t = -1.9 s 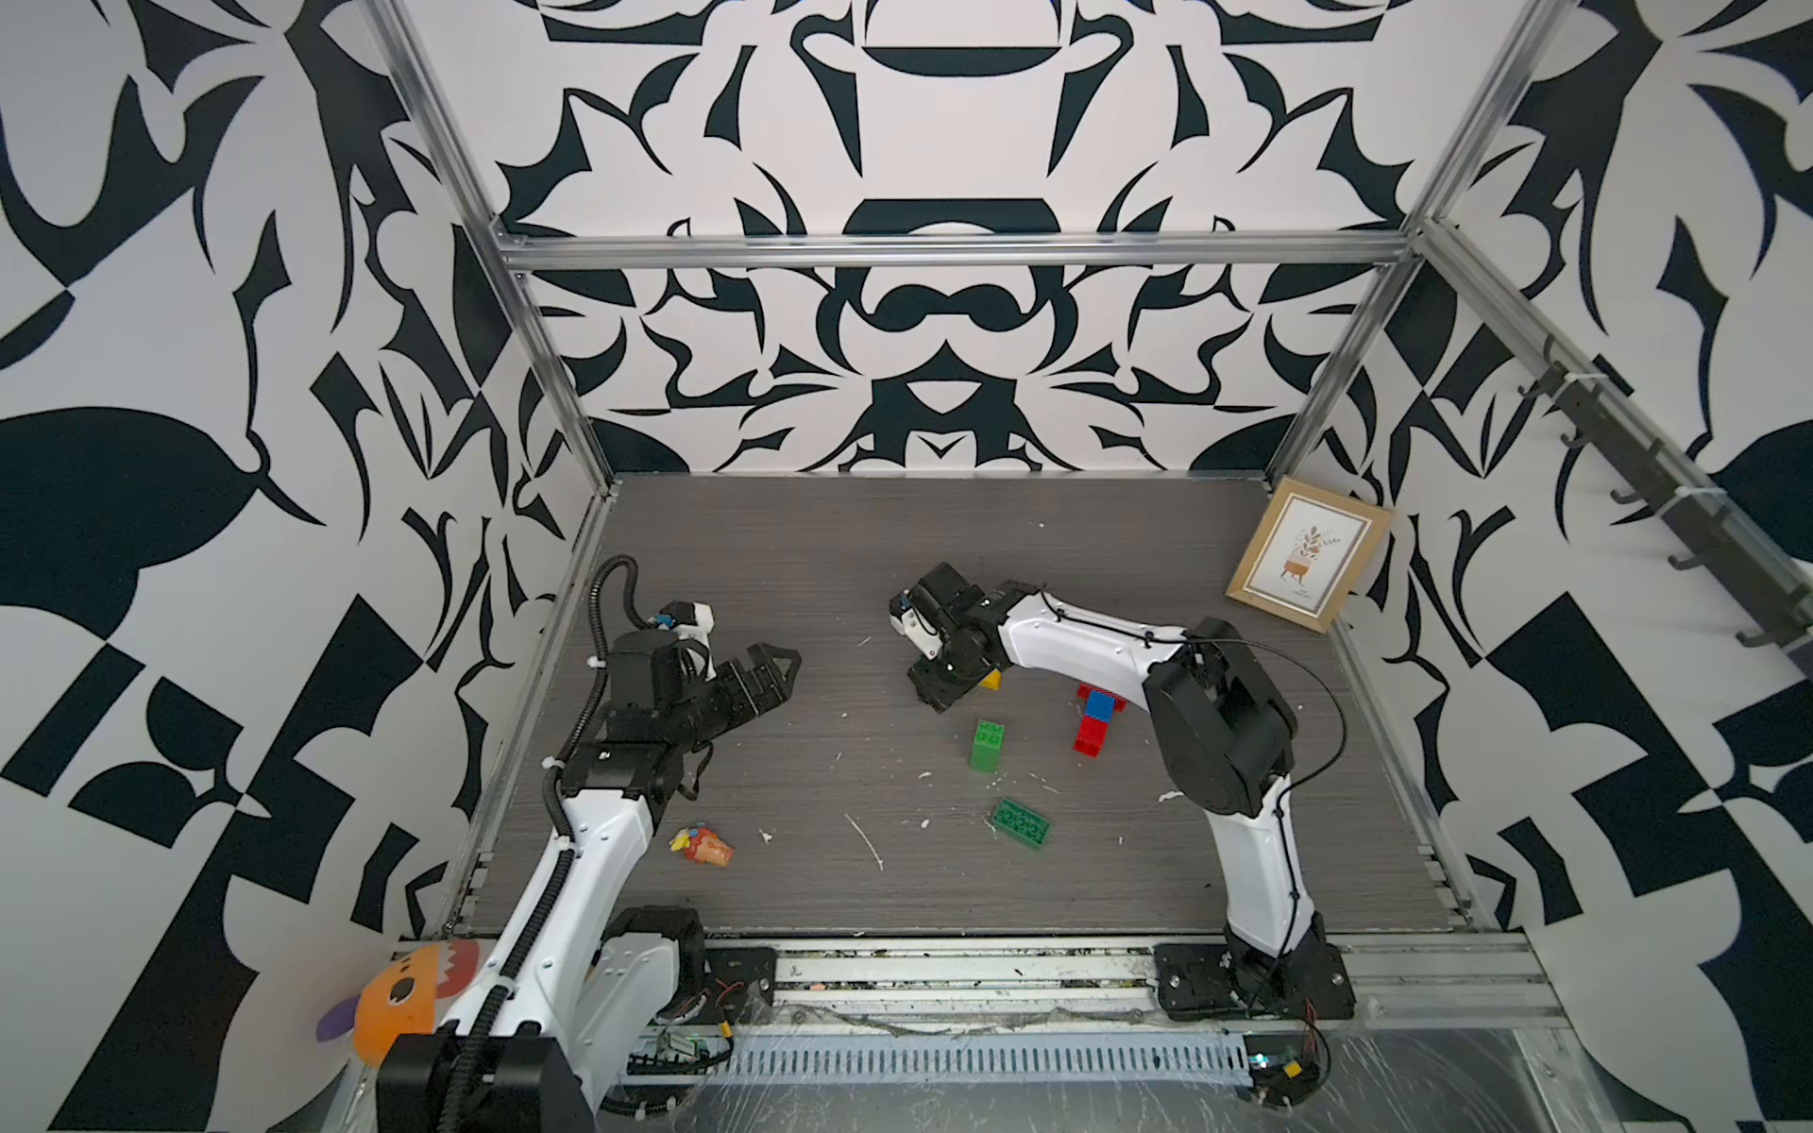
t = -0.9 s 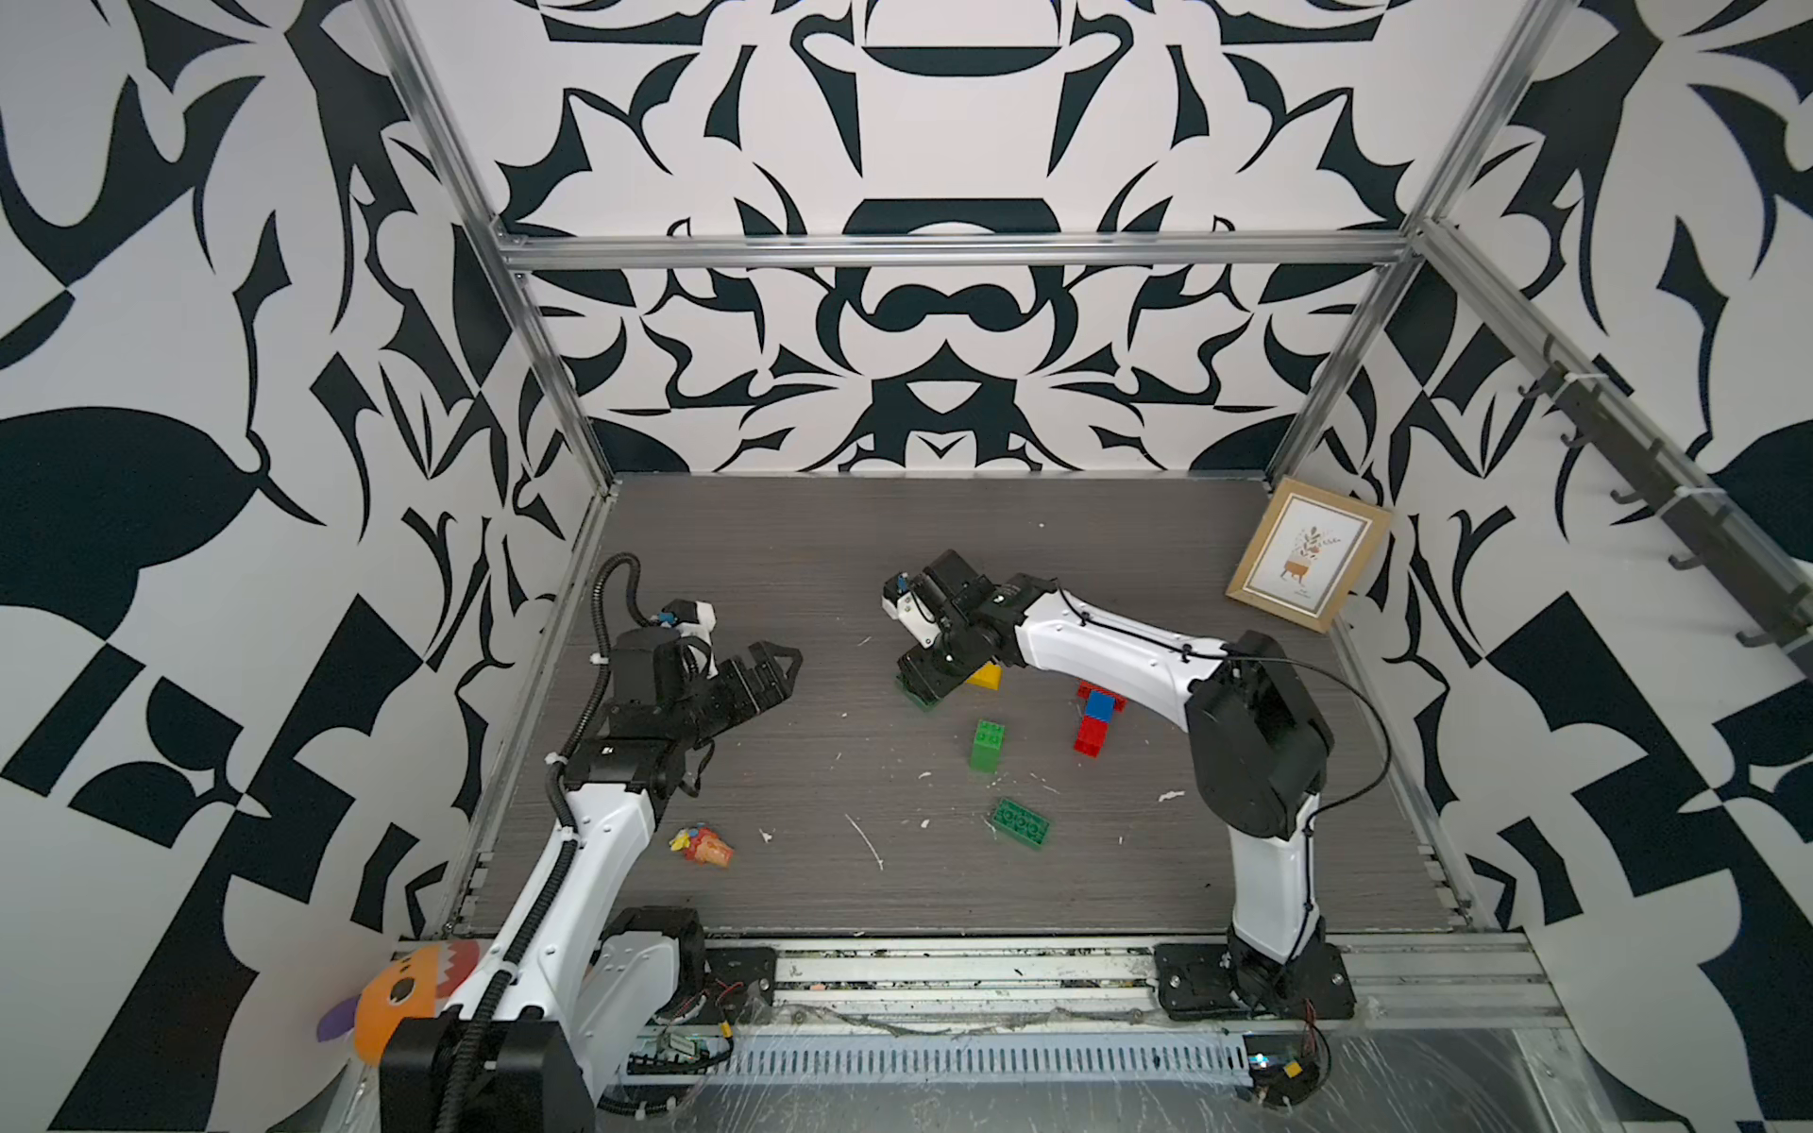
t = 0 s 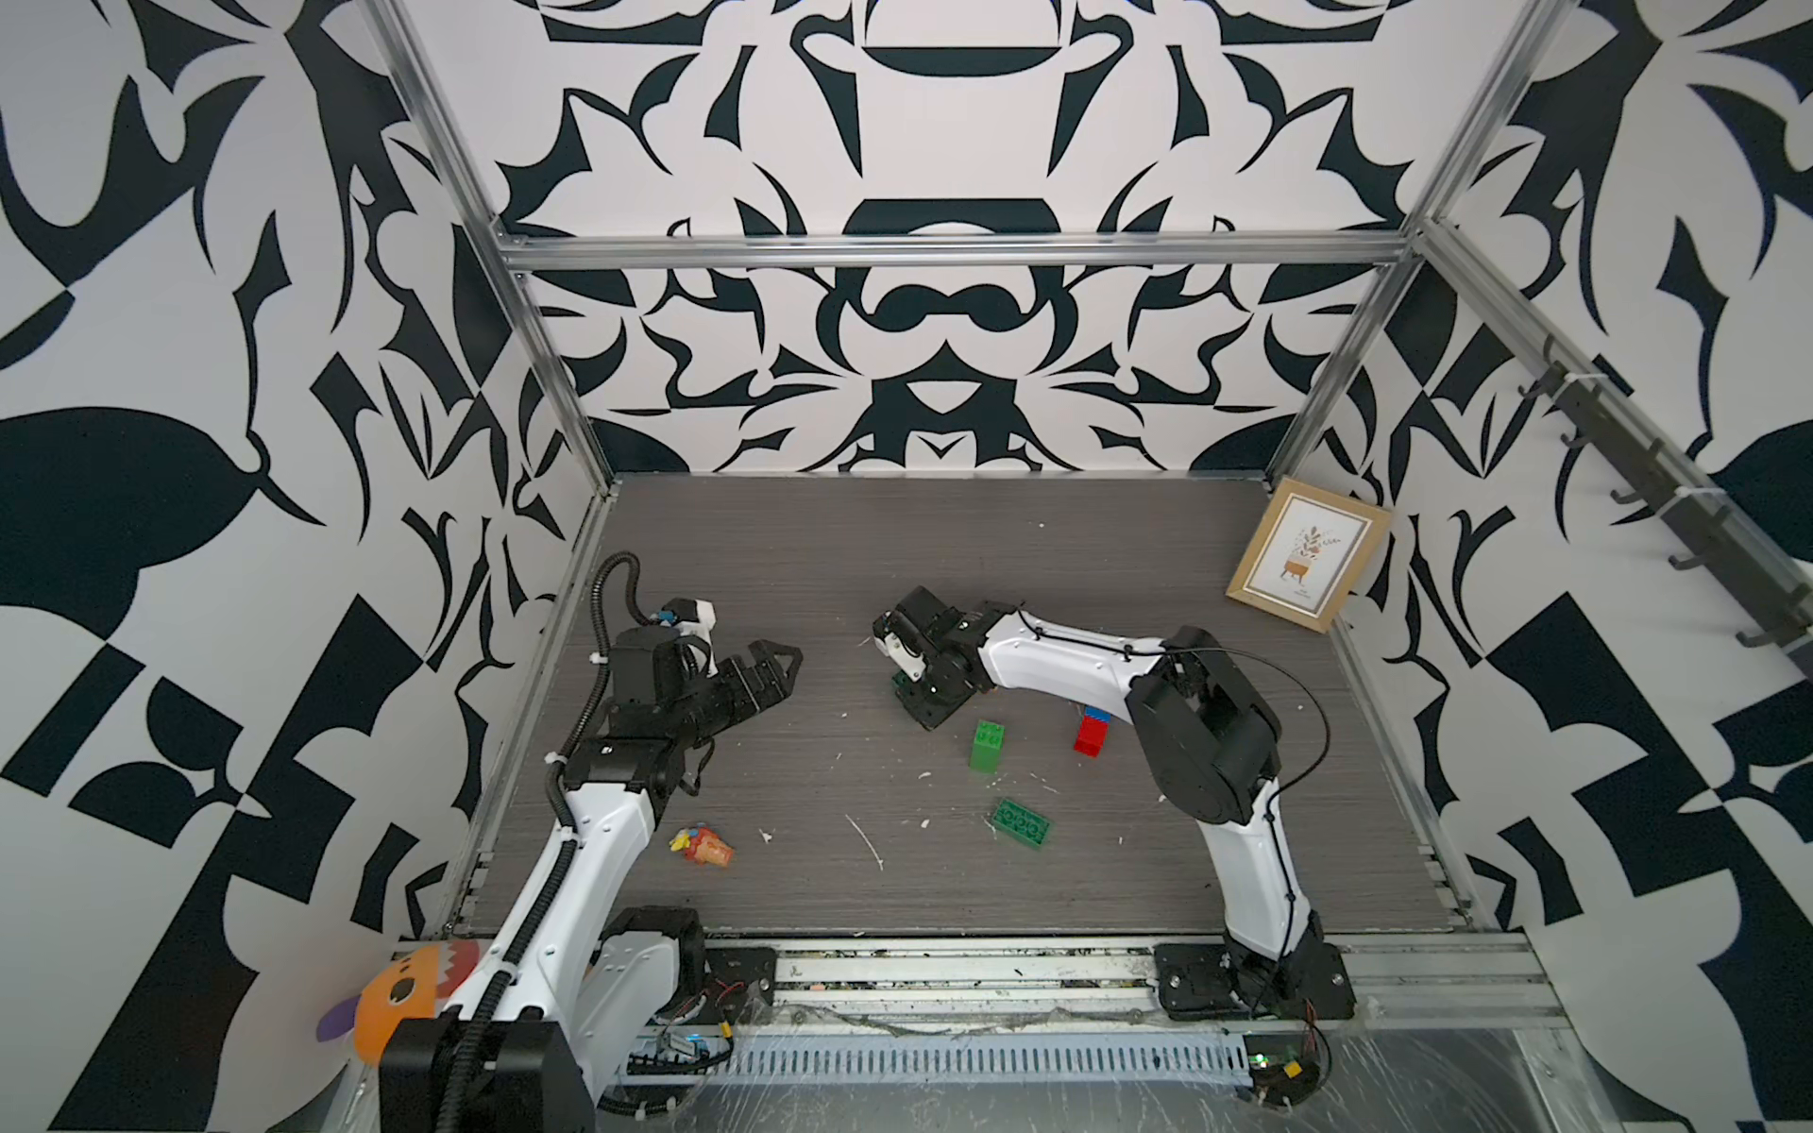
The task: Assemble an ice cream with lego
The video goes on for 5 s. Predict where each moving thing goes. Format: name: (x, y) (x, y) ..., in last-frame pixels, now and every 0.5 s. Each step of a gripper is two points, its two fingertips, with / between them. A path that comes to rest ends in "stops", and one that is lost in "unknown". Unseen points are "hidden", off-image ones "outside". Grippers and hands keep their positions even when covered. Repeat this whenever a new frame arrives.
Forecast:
small dark green lego brick: hidden (909, 651) (919, 653) (932, 649) (942, 629) (931, 629) (898, 696) (866, 763) hidden hidden hidden
robot's left gripper: (747, 682)/(797, 655) (787, 630)/(828, 610) (913, 579)/(919, 605) (943, 597)/(943, 613) (937, 598)/(952, 620) (955, 607)/(956, 616) (888, 691)/(906, 689) (830, 773)/(880, 758) (724, 678)/(797, 658) (717, 687)/(790, 672) (717, 696)/(790, 681)
robot's right gripper: (917, 713)/(932, 700) (916, 686)/(930, 672) (933, 674)/(939, 659) (932, 675)/(939, 660) (941, 657)/(949, 642) (936, 661)/(943, 642) (991, 642)/(1019, 617) (951, 751)/(983, 729) (864, 806)/(901, 783) (833, 797)/(867, 778) (853, 787)/(872, 775)

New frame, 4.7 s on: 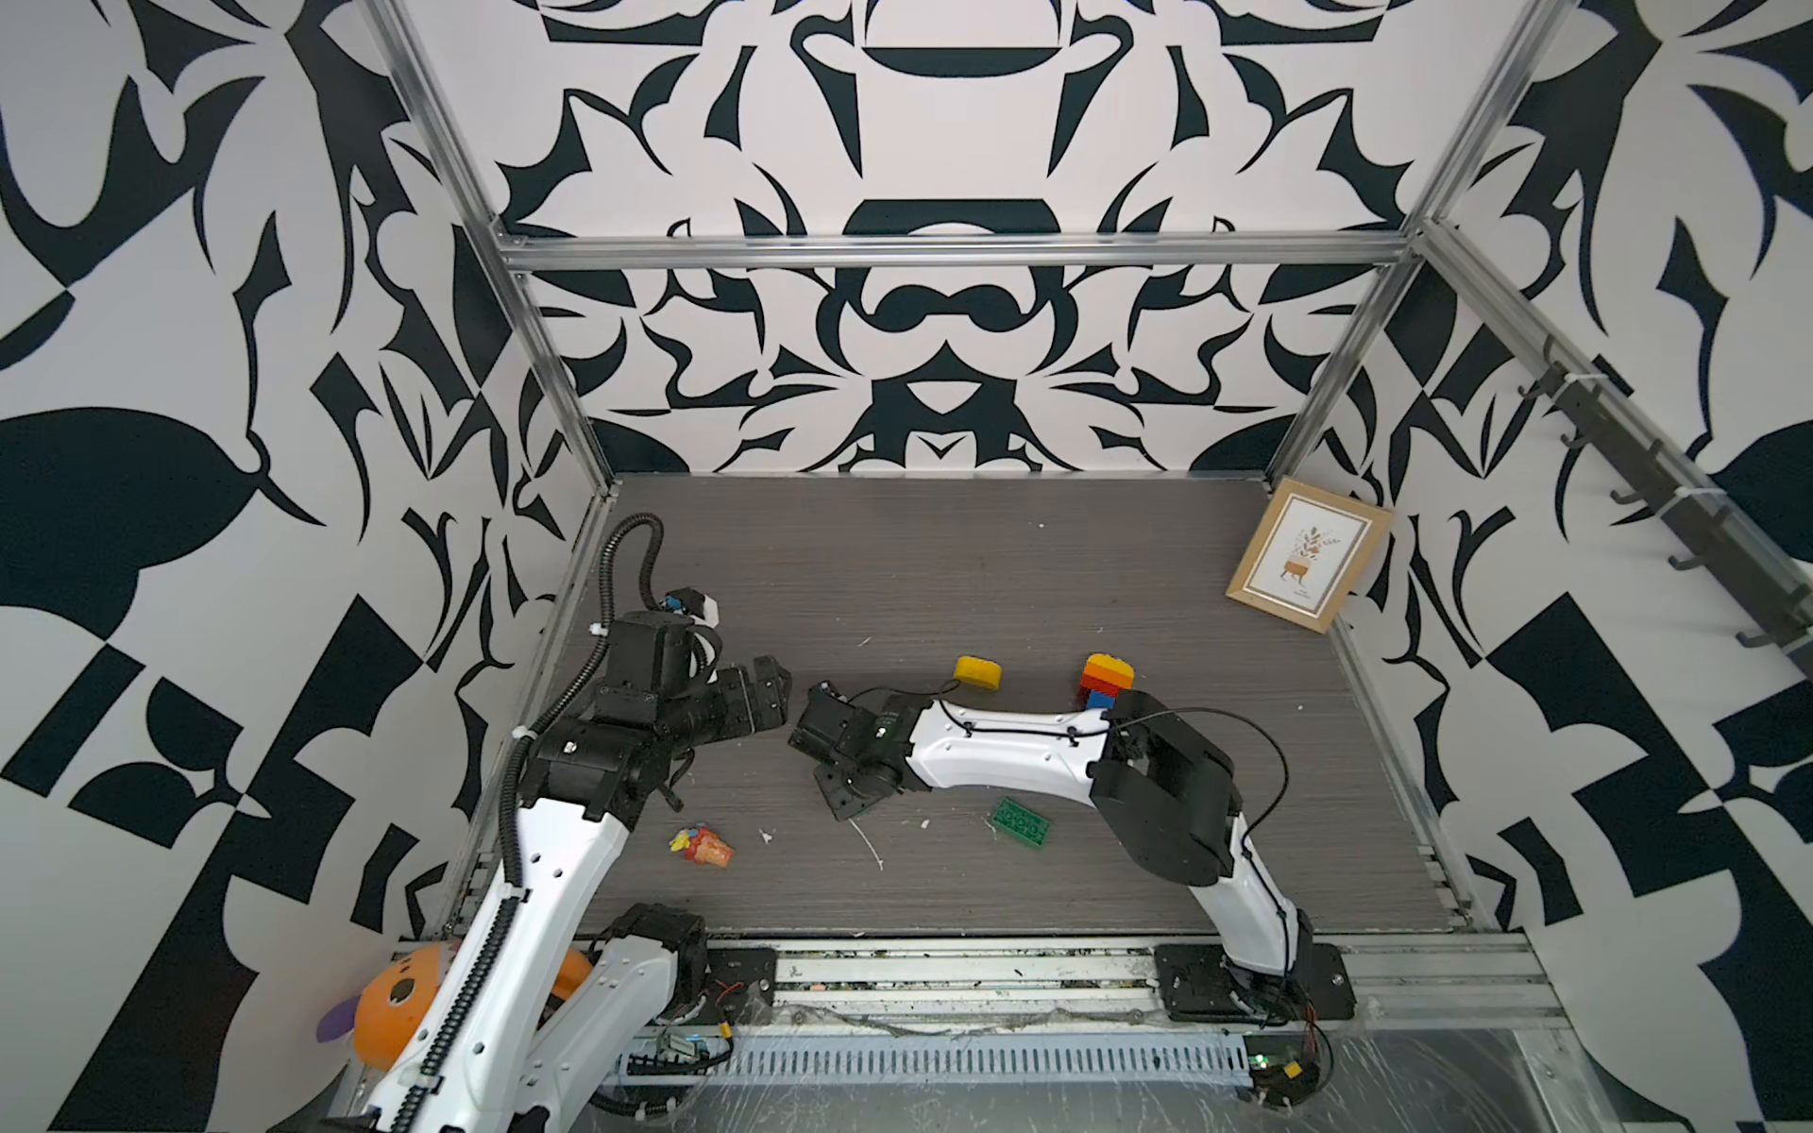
robot's left gripper: (713, 694)/(787, 680) (749, 706)/(814, 692) (819, 705)/(873, 704) (838, 699)/(889, 709) stops
robot's right gripper: (840, 793)/(864, 779) (873, 771)/(891, 756) (986, 688)/(1005, 678) (978, 727)/(995, 714) (970, 736)/(981, 718) (976, 740)/(986, 722) (977, 741)/(987, 723) (979, 740)/(994, 725) (980, 752)/(1006, 729) (976, 737)/(1006, 708) (977, 742)/(995, 723)

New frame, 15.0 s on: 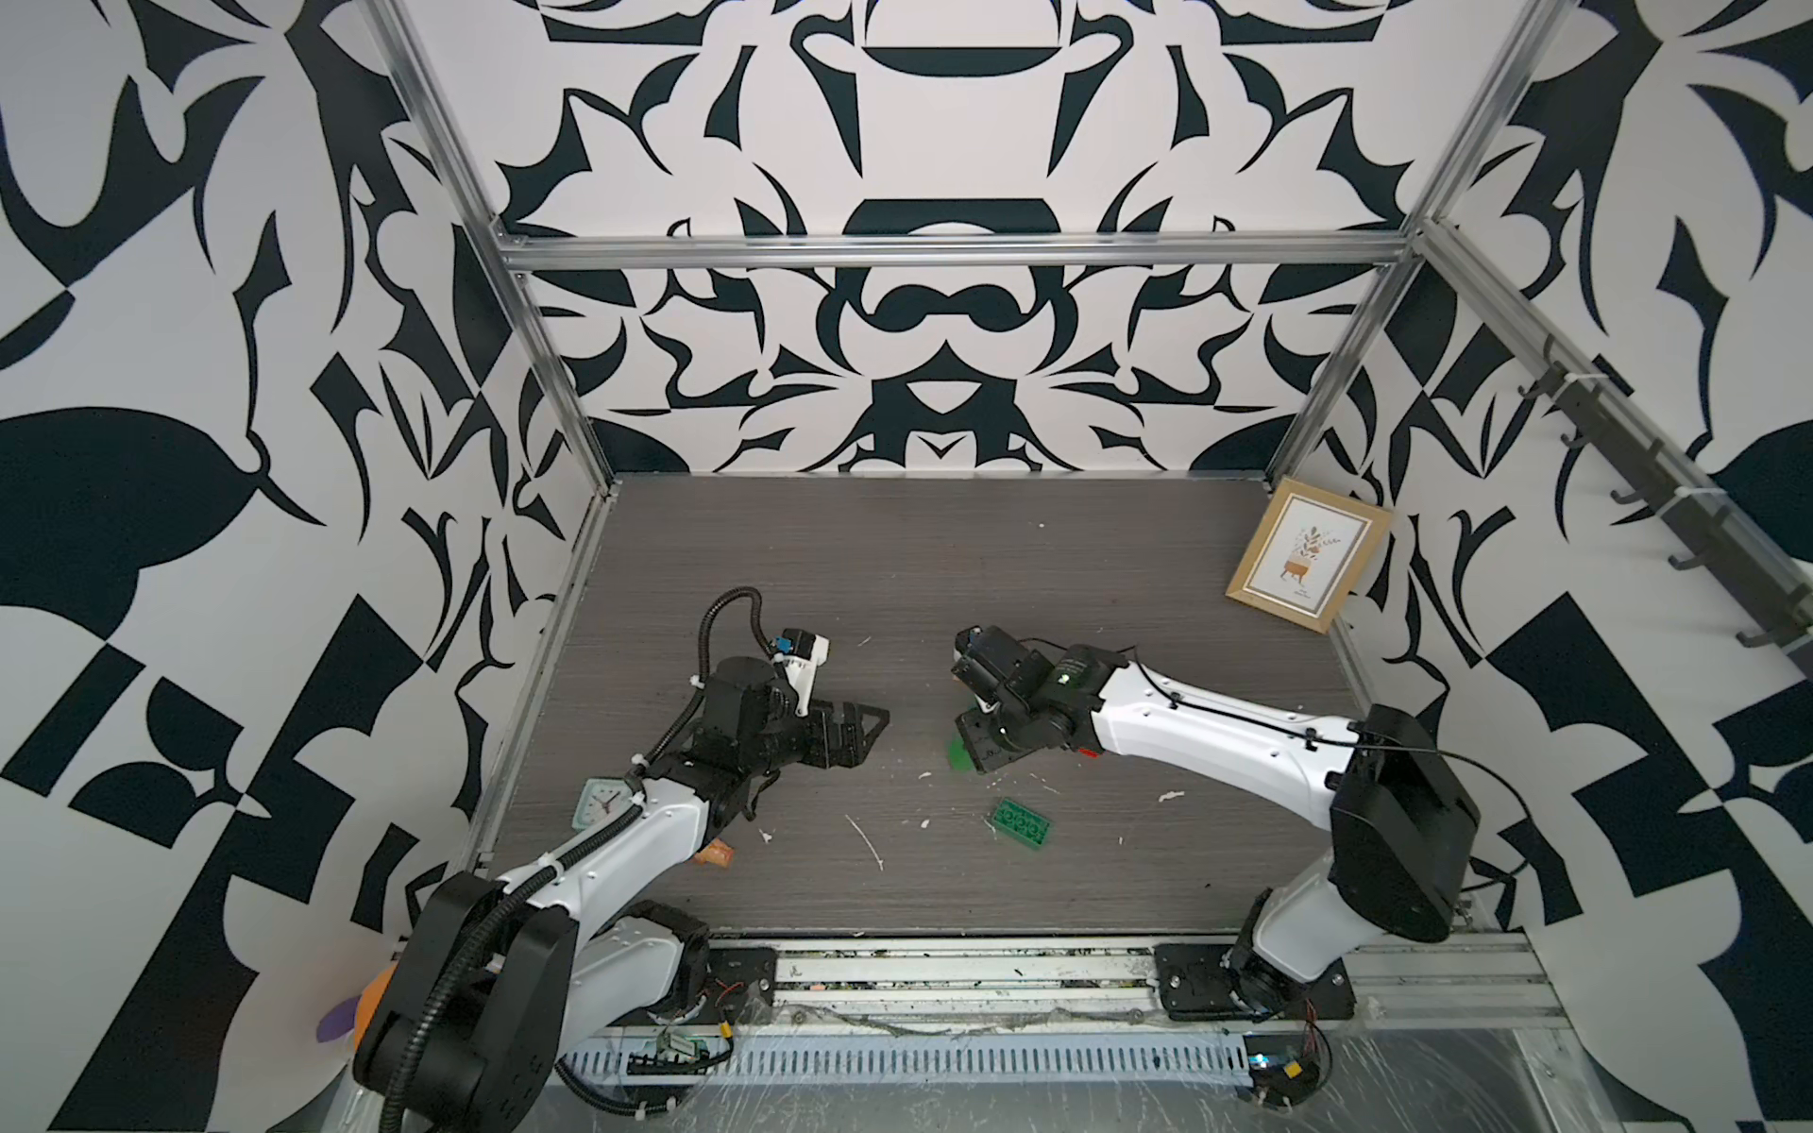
robot's left gripper: (836, 708)/(888, 717) (865, 748)/(910, 756) (936, 751)/(969, 758) (971, 730)/(986, 733) (970, 736)/(979, 737) (947, 740)/(964, 741) (961, 744)/(964, 744) (967, 743)/(972, 743) (977, 752)/(985, 753) (966, 758)/(979, 758) (949, 752)/(967, 754)
robot's right gripper: (970, 745)/(1008, 729) (975, 727)/(1013, 716) (1031, 755)/(1070, 757) (1020, 741)/(1048, 746) (1012, 736)/(1036, 741) (1007, 733)/(1030, 738) (1005, 731)/(1031, 736) (1015, 722)/(1037, 729) (995, 702)/(1015, 707) (980, 709)/(1005, 713) (968, 712)/(996, 710)

